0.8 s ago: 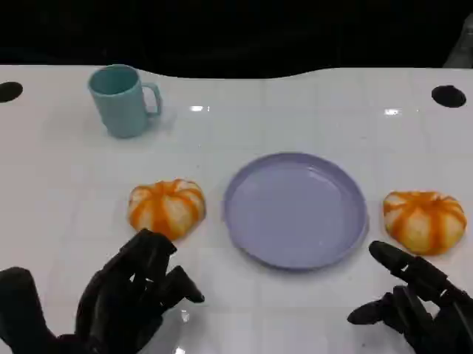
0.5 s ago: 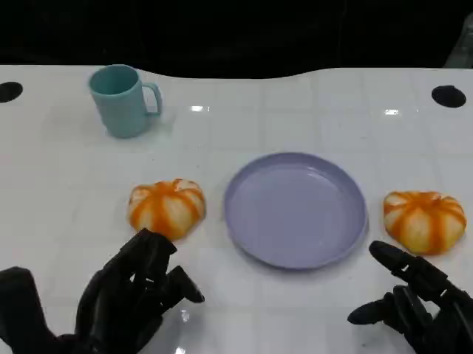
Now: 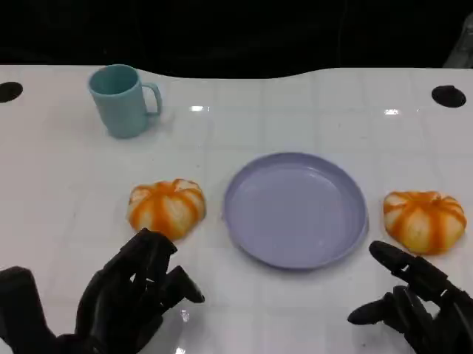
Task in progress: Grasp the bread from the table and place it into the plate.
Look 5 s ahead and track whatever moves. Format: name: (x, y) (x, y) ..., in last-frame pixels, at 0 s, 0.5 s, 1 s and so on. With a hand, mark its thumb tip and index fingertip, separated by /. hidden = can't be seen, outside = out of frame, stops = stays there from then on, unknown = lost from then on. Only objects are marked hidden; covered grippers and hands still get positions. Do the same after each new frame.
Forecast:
orange striped bread bun: (167, 209) (167, 209) (167, 209) (167, 209) (167, 209) (167, 209) (167, 209) (170, 191) (212, 155) (261, 154) (297, 179)
left robot hand: (202, 299)/(174, 249) (210, 274)/(208, 219) (187, 243)/(200, 166) (173, 248)/(203, 165) (168, 237)/(199, 166) (165, 233)/(189, 178) (163, 232)/(186, 183) (167, 215)/(185, 168) (205, 181)/(224, 136) (250, 180)/(276, 139) (280, 201)/(313, 163)

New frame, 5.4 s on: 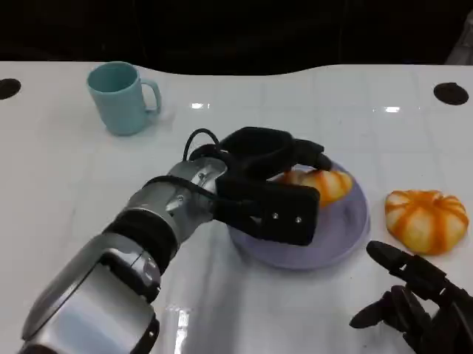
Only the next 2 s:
orange striped bread bun: (313, 195) (306, 214) (300, 229) stops
left robot hand: (285, 204)/(329, 167) (286, 183)/(318, 145) (281, 173)/(298, 130) (251, 199)/(241, 148) (233, 215)/(208, 159)

